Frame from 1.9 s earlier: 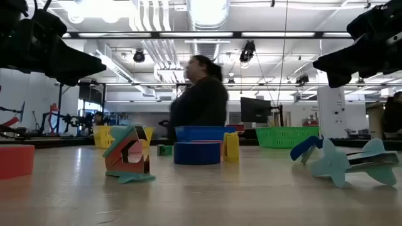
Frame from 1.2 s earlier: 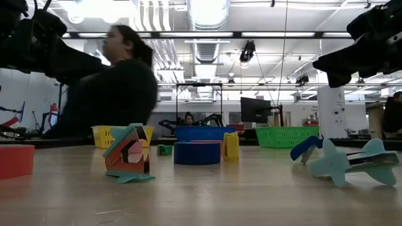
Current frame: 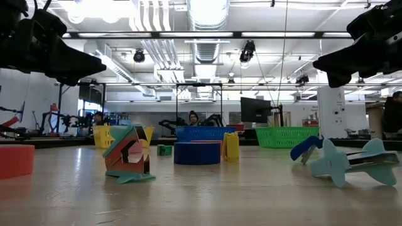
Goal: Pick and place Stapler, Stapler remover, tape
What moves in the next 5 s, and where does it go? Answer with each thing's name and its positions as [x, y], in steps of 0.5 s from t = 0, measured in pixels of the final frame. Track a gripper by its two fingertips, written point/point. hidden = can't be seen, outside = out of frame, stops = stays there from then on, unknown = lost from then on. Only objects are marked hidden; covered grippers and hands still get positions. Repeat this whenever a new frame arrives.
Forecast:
robot's left gripper: [104, 75]/[100, 71] [104, 75]/[100, 71] [104, 75]/[100, 71] [104, 75]/[100, 71] [104, 75]/[100, 71] [107, 65]/[104, 58] [112, 68]/[109, 61] [139, 84]/[135, 83] [173, 110]/[170, 113] [186, 119]/[183, 123] [164, 144]/[158, 149]
robot's right gripper: [319, 62]/[315, 64] [320, 61]/[315, 65] [319, 61]/[315, 65] [319, 61]/[315, 65] [318, 54]/[314, 58] [315, 34]/[311, 40] [301, 41]/[296, 50] [282, 27]/[278, 34] [262, 46]/[260, 51] [267, 67]/[265, 70] [275, 70]/[272, 73]

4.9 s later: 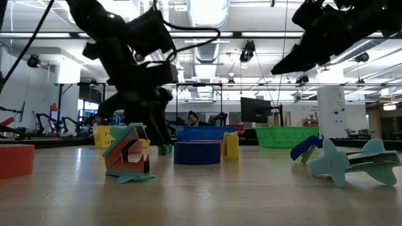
small green stapler: [165, 150] [164, 150] [163, 151] [167, 151] [167, 151] [162, 149] [143, 131] [127, 116] hidden hidden hidden
robot's left gripper: [167, 141]/[161, 145] [165, 147]/[159, 151] [167, 136]/[159, 138] [172, 146]/[160, 152] [164, 157]/[157, 161] [161, 146]/[159, 147] [139, 115]/[139, 116] [121, 118]/[122, 119] [110, 137]/[112, 139] [120, 122]/[124, 124] [161, 96]/[163, 94]
robot's right gripper: [275, 70]/[272, 73] [275, 70]/[272, 73] [276, 73]/[274, 76] [277, 73]/[274, 76] [278, 77]/[275, 79] [280, 80]/[277, 82] [280, 80]/[277, 83] [280, 80]/[277, 83] [280, 80]/[277, 83] [280, 81]/[278, 84] [286, 87]/[283, 91]

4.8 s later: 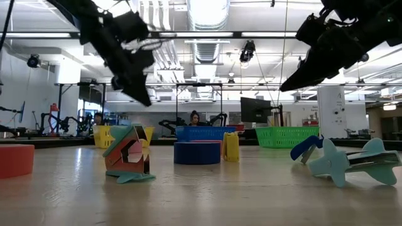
blue tape roll: [197, 153] [197, 153] [197, 153] [197, 153] [197, 153] [197, 153] [198, 148] [196, 141] [191, 140] [182, 149] [189, 155]
robot's left gripper: [148, 104]/[151, 103] [172, 92]/[172, 90] [199, 106]/[196, 105] [225, 128]/[214, 133] [235, 130]/[217, 140] [241, 128]/[220, 138] [248, 142]/[227, 154] [229, 147]/[213, 155] [222, 147]/[206, 155] [200, 128]/[187, 135] [230, 123]/[213, 133]
robot's right gripper: [284, 88]/[281, 91] [288, 89]/[284, 93] [297, 106]/[293, 109] [295, 103]/[291, 106] stops

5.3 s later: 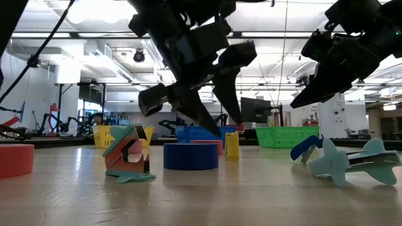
robot's left gripper: [240, 123]/[222, 135] [243, 136]/[223, 149] [232, 146]/[219, 155] [220, 152]/[216, 155] [225, 143]/[206, 154] [231, 130]/[211, 141] [238, 126]/[217, 138] [240, 128]/[218, 140] [240, 138]/[218, 149] [240, 142]/[219, 152] [234, 145]/[225, 149]

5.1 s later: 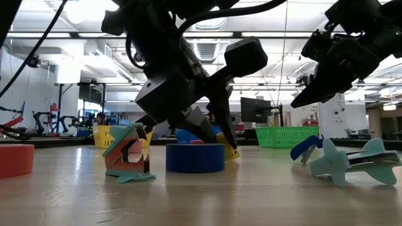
yellow stapler: [227, 146] [222, 122] [196, 101] [153, 109] [133, 123] hidden hidden hidden hidden hidden hidden
robot's left gripper: [235, 144]/[225, 149] [226, 119]/[220, 125] [197, 101]/[194, 105] [145, 103]/[145, 106] [129, 123]/[131, 124] [125, 129]/[127, 131] [125, 128]/[128, 131] [148, 107]/[150, 106] [158, 96]/[159, 94] stops
robot's right gripper: [294, 105]/[293, 106] [294, 105]/[293, 106] [294, 104]/[292, 106] [296, 108]/[295, 109] [296, 108]/[295, 110] [296, 108]/[295, 110] [279, 79]/[278, 84] [277, 57]/[275, 66] [265, 42]/[262, 53] [298, 111]/[297, 115] [315, 132]/[314, 134]

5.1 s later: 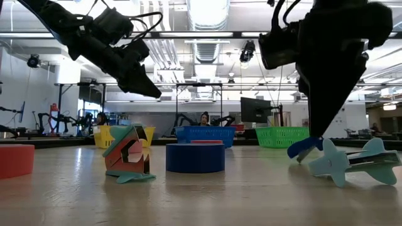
dark blue stapler: [305, 149] [310, 155] [311, 156] [285, 139] [250, 117] [195, 85] [167, 88] [148, 104] [164, 101] [194, 86] [200, 79]
robot's left gripper: [158, 96]/[160, 94] [158, 96]/[159, 94] [158, 96]/[159, 94] [158, 96]/[159, 94] [161, 93]/[161, 92] [171, 72]/[170, 71] [170, 74]/[170, 74] [172, 63]/[172, 62] [168, 69]/[169, 69] [165, 74]/[166, 74] [173, 61]/[172, 60]
robot's right gripper: [317, 136]/[316, 137] [324, 144]/[322, 144] [314, 160]/[314, 159] [314, 162]/[313, 162] [239, 110]/[241, 109] [187, 82]/[189, 82] [161, 91]/[163, 92] [143, 103]/[145, 104] [156, 104]/[157, 104] [204, 86]/[205, 85] [191, 80]/[192, 81]

